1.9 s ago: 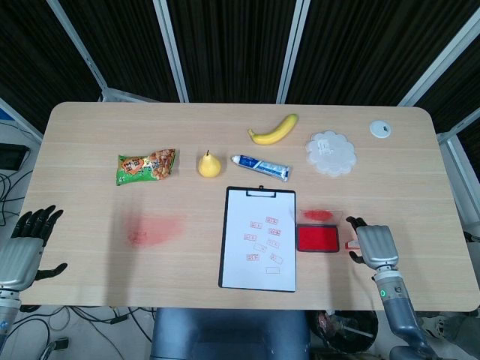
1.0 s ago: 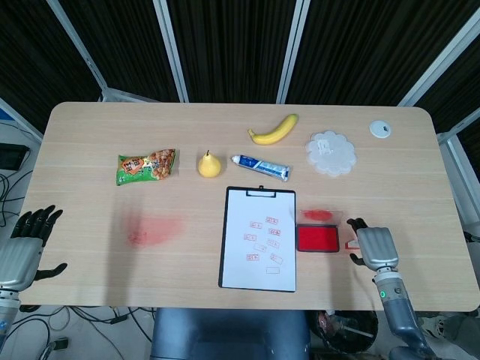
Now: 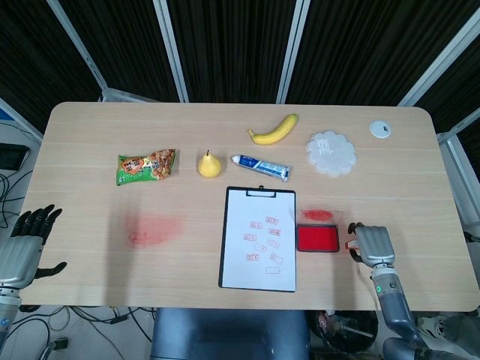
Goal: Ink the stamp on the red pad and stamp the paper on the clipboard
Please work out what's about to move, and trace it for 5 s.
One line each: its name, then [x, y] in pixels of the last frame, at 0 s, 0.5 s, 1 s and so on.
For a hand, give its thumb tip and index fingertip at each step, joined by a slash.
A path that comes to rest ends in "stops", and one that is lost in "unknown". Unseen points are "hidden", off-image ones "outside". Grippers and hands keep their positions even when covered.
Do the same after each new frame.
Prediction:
small white and red stamp: [353, 245] [353, 245] [353, 245] [353, 245] [351, 244] [329, 239] [305, 240] [303, 237] [307, 235] [309, 231] [318, 232]
right robot hand: [351, 250]/[349, 232] [352, 249]/[351, 235] [352, 247]/[352, 238] [352, 247]/[352, 239] [349, 246]/[349, 238] [326, 242]/[327, 234] [305, 243]/[305, 234] [301, 240]/[299, 232] [304, 238]/[302, 230] [306, 234]/[304, 226] [315, 235]/[314, 227]

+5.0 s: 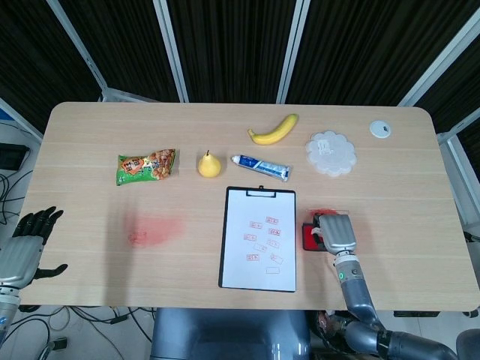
small white and red stamp: [318, 232] [319, 232] [319, 234] [323, 237] [322, 237] [300, 233] [257, 245] [251, 264] [251, 271] stops
right robot hand: [315, 235]/[314, 227] [316, 235]/[315, 227] [316, 237]/[316, 228] [320, 240]/[321, 232] [319, 240]/[320, 231] [297, 236]/[295, 228] [254, 247]/[253, 238] [248, 268]/[245, 259] [247, 274]/[245, 265] stops

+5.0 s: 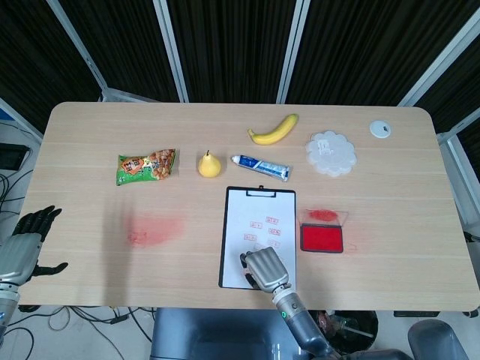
small white and red stamp: [251, 272] [251, 272] [251, 272] [251, 272] [251, 273] [251, 267] [255, 256] [283, 245] [321, 247] [354, 245] [365, 245]
right robot hand: [247, 275]/[245, 267] [247, 275]/[245, 267] [247, 275]/[245, 267] [248, 275]/[245, 268] [248, 276]/[246, 268] [248, 270]/[246, 262] [252, 259]/[250, 250] [280, 249]/[278, 240] [318, 250]/[317, 241] [350, 247]/[351, 238] [361, 247]/[363, 238]

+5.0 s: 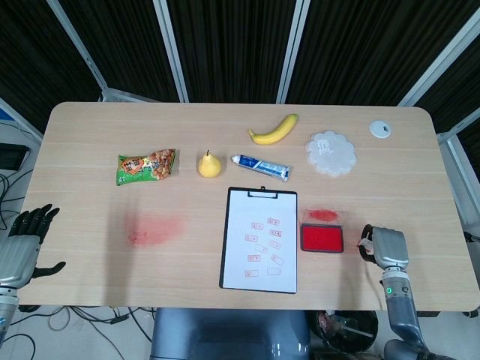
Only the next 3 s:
right robot hand: [361, 247]/[363, 238] [356, 247]/[359, 239] [356, 250]/[359, 242] [357, 250]/[360, 242] [358, 251]/[361, 243] [358, 254]/[361, 236] [356, 259]/[361, 225]

